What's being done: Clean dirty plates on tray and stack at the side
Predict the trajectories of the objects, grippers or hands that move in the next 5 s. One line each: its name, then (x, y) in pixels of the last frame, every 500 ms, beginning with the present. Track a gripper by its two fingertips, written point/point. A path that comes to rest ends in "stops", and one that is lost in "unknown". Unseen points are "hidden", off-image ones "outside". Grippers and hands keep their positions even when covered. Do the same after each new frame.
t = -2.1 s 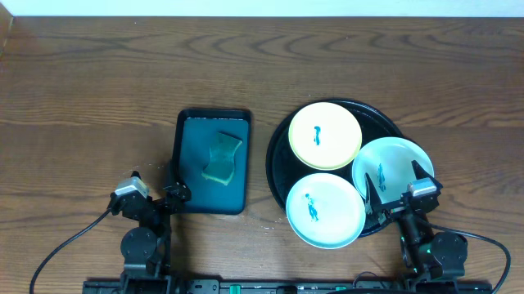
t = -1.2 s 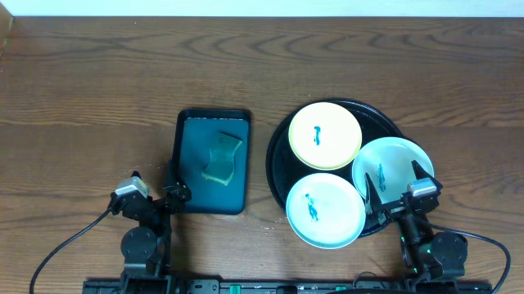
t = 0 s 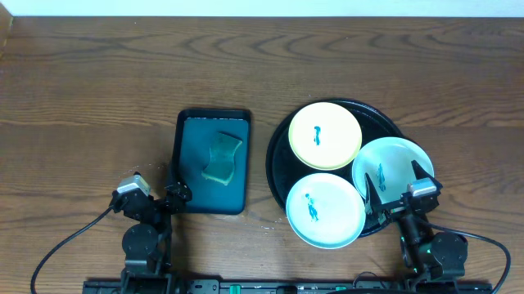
green and yellow sponge: (222, 158) (222, 158) (222, 158) (222, 158) (222, 158) (222, 158) (222, 158) (223, 160) (233, 142) (257, 119) (293, 119)
robot's left gripper: (132, 175)/(166, 163) (123, 164)/(157, 151) (133, 135)/(172, 123) (170, 153)/(205, 144) (201, 153)/(224, 154) (212, 155)/(221, 155) (205, 142)/(225, 141) (221, 155)/(223, 155) (225, 125)/(227, 125) (251, 105)/(254, 105) (290, 110)/(292, 109)
robot's right gripper: (367, 174)/(411, 162) (363, 175)/(408, 155) (361, 133)/(401, 119) (339, 134)/(369, 130) (329, 150)/(359, 143) (332, 150)/(360, 145) (332, 151)/(360, 146) (340, 146)/(369, 143) (354, 133)/(372, 134) (354, 128)/(357, 128) (352, 132)/(352, 132)

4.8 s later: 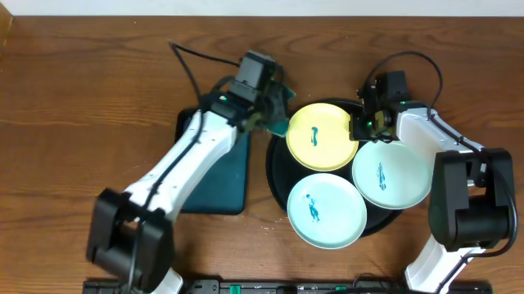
green and yellow sponge: (279, 112) (314, 128) (314, 132) (308, 133) (314, 140) (301, 141) (308, 139) (247, 129) (208, 145) (207, 148) (206, 149)
yellow plate: (322, 137) (320, 139) (317, 140) (315, 141) (314, 142) (314, 143) (314, 143) (312, 142) (319, 141) (326, 119) (324, 106)
robot's left gripper: (274, 101)/(276, 101) (312, 120)/(314, 119) (306, 131)/(308, 130) (289, 128)/(292, 128) (325, 137)/(329, 137) (294, 135)/(296, 135) (285, 130)/(287, 130) (234, 117)/(236, 117) (198, 137)/(201, 137) stops
robot's right gripper: (354, 130)/(354, 130) (351, 134)/(351, 134) (349, 135)/(349, 135) (346, 137)/(346, 137) (347, 137)/(347, 137) (346, 137)/(346, 137) (345, 138)/(345, 138) (346, 139)/(346, 139) (355, 135)/(355, 135) (366, 108)/(366, 108) (352, 104)/(352, 104)

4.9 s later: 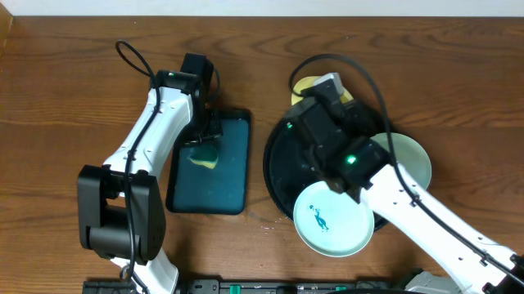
yellow plate: (324, 106) (324, 106) (324, 107) (325, 110) (367, 114) (444, 126) (480, 156) stops
pale green plate: (391, 169) (391, 169) (391, 169) (391, 169) (391, 169) (391, 169) (391, 169) (389, 166) (383, 152) (357, 138) (321, 132)
robot's right gripper: (355, 103)/(355, 103) (349, 105)/(349, 105) (352, 104)/(352, 104) (353, 104)/(353, 104) (398, 119)/(398, 119) (518, 145)/(518, 145) (499, 170)/(508, 188) (452, 139)/(468, 152) (423, 175)/(424, 176) (391, 134)/(391, 134) (352, 132)/(362, 134)

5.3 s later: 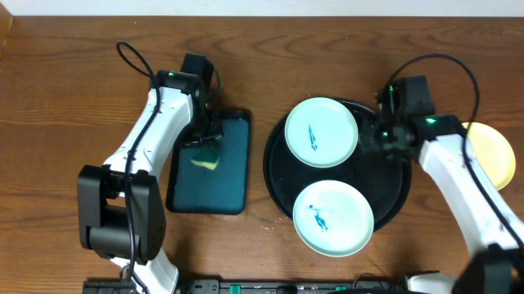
green and yellow sponge: (206, 149) (208, 150) (208, 150) (210, 152) (212, 156) (229, 146) (287, 148) (315, 157) (310, 163) (314, 168) (332, 174)
light blue plate: (334, 218) (331, 205) (325, 183) (329, 177) (329, 175) (329, 175) (328, 176) stops
pale green plate: (321, 132) (327, 125) (338, 112) (342, 108) stops
robot's left gripper: (200, 140)/(203, 140) (202, 141)/(205, 140) (202, 141)/(205, 140) (203, 138)/(206, 138) (207, 150)/(211, 150) (213, 137)/(215, 137) (296, 137)/(298, 137) (327, 161)/(329, 161) (296, 159)/(299, 159) (317, 154)/(319, 154) (334, 166)/(336, 167)
robot's right gripper: (362, 141)/(373, 143) (353, 207)/(360, 208) (360, 185)/(360, 185) (366, 175)/(366, 175) (366, 172)/(366, 172) (366, 173)/(366, 173) (364, 175)/(364, 175) (363, 174)/(363, 174) stops

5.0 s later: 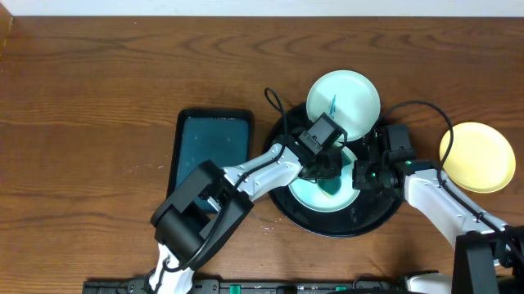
green and yellow sponge: (332, 174) (311, 166) (309, 160) (294, 137) (254, 129) (219, 160) (212, 166) stops
light blue plate: (324, 176) (318, 175) (317, 171) (318, 171) (321, 174) (322, 176) (323, 167) (325, 155) (329, 146) (325, 144) (325, 143)
robot's left gripper: (334, 166)/(336, 167) (303, 154)/(305, 155) (286, 141)/(288, 142) (267, 133)/(269, 134) (204, 132)/(207, 132) (200, 155)/(206, 154) (190, 156)/(218, 153) stops
robot's right gripper: (360, 175)/(360, 175) (355, 176)/(355, 176) (354, 174)/(354, 174) (354, 173)/(354, 173) (362, 174)/(362, 174) (353, 164)/(367, 163) (353, 173)/(353, 173) (364, 148)/(364, 148) (365, 135)/(365, 135) (350, 140)/(350, 140) (348, 139)/(348, 139)

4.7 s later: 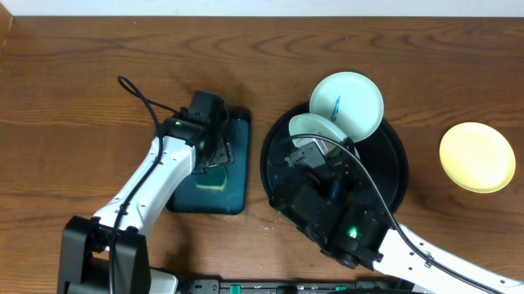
light blue plate: (324, 144) (325, 143) (326, 142) (332, 138) (389, 133) (454, 149) (477, 158) stops
pale green plate: (346, 107) (346, 107) (346, 107) (346, 107) (346, 107) (346, 107) (346, 107) (346, 107) (344, 111) (335, 143) (331, 162)
robot's right gripper: (348, 140)/(348, 140) (348, 139)/(348, 139) (348, 139)/(348, 139) (353, 136)/(353, 136) (417, 135)/(417, 135) (504, 175)/(504, 175) (476, 127)/(487, 138) (369, 100)/(389, 99) (378, 109)/(378, 109) (372, 141)/(372, 141) (356, 167)/(370, 167)

